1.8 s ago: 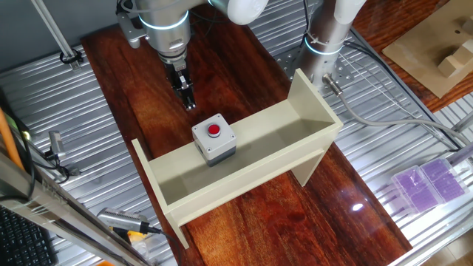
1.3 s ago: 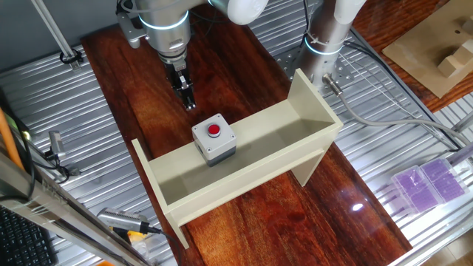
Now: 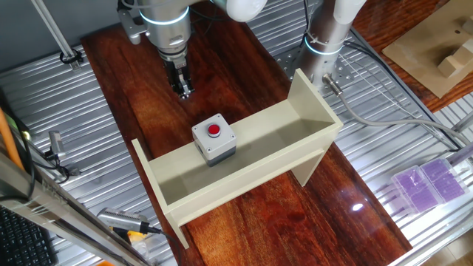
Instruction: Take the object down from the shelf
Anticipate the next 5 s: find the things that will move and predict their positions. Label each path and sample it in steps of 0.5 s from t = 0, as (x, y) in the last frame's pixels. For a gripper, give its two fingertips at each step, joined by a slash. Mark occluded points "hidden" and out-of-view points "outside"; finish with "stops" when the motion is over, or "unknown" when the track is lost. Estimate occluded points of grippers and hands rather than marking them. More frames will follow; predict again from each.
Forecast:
gripper: (183, 100)/(181, 96) (183, 98)/(183, 98) (183, 98)/(183, 98) (184, 97)/(184, 97) (183, 97)/(183, 97) (181, 80)/(181, 80) (182, 73)/(182, 73) (182, 72)/(182, 72) (182, 59)/(182, 59) stops

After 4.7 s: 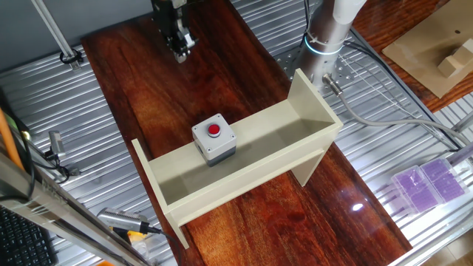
gripper: (180, 58)/(180, 58) (182, 63)/(182, 63) (189, 84)/(189, 84) (190, 84)/(190, 84) (198, 87)/(194, 84) (218, 105)/(202, 94) (218, 109)/(202, 91) (215, 119)/(201, 92) (211, 128)/(197, 101) (214, 130)/(194, 98) (215, 135)/(197, 102)

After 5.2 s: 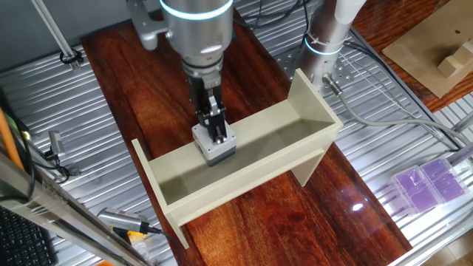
grey box with red push button: (214, 140) (214, 140) (214, 140) (214, 140) (214, 140) (214, 140) (213, 134) (211, 127) (201, 113) (199, 111) (188, 103)
gripper: (215, 140)/(199, 107) (215, 142)/(198, 109) (217, 149)/(200, 115) (219, 152)/(202, 118) (220, 153)/(201, 120) (218, 152)/(202, 125) (218, 151)/(202, 127) (216, 139)/(199, 116) (207, 121)/(188, 102) (206, 121)/(187, 100) (193, 112)/(176, 91)

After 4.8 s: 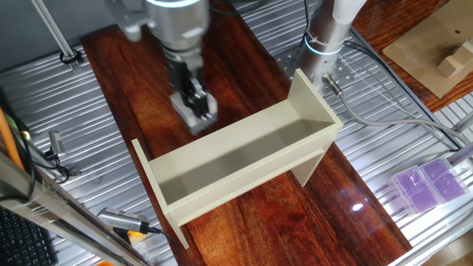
grey box with red push button: (194, 109) (183, 98) (182, 98) (175, 93) (172, 91) (173, 94) (173, 103) (172, 103) (170, 104) stops
gripper: (197, 116)/(180, 95) (188, 106)/(170, 88) (188, 104)/(168, 87) (180, 97)/(162, 82) (180, 97)/(160, 82) (178, 107)/(161, 91) (180, 109)/(162, 94) (177, 109)/(160, 95) (176, 109)/(160, 96) (175, 110)/(160, 96) (173, 115)/(160, 100)

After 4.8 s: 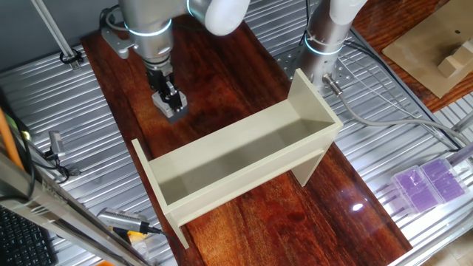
gripper: (175, 111)/(160, 95) (172, 117)/(160, 101) (172, 116)/(160, 100) (171, 116)/(160, 100) (170, 118)/(160, 102) stops

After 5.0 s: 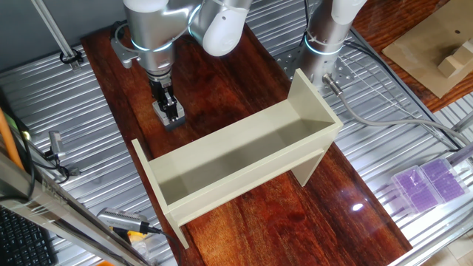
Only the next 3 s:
gripper: (171, 120)/(161, 104) (171, 120)/(160, 105) (171, 118)/(160, 102) (174, 111)/(161, 95) (174, 110)/(162, 97) (169, 105)/(169, 104) (169, 104)/(169, 104)

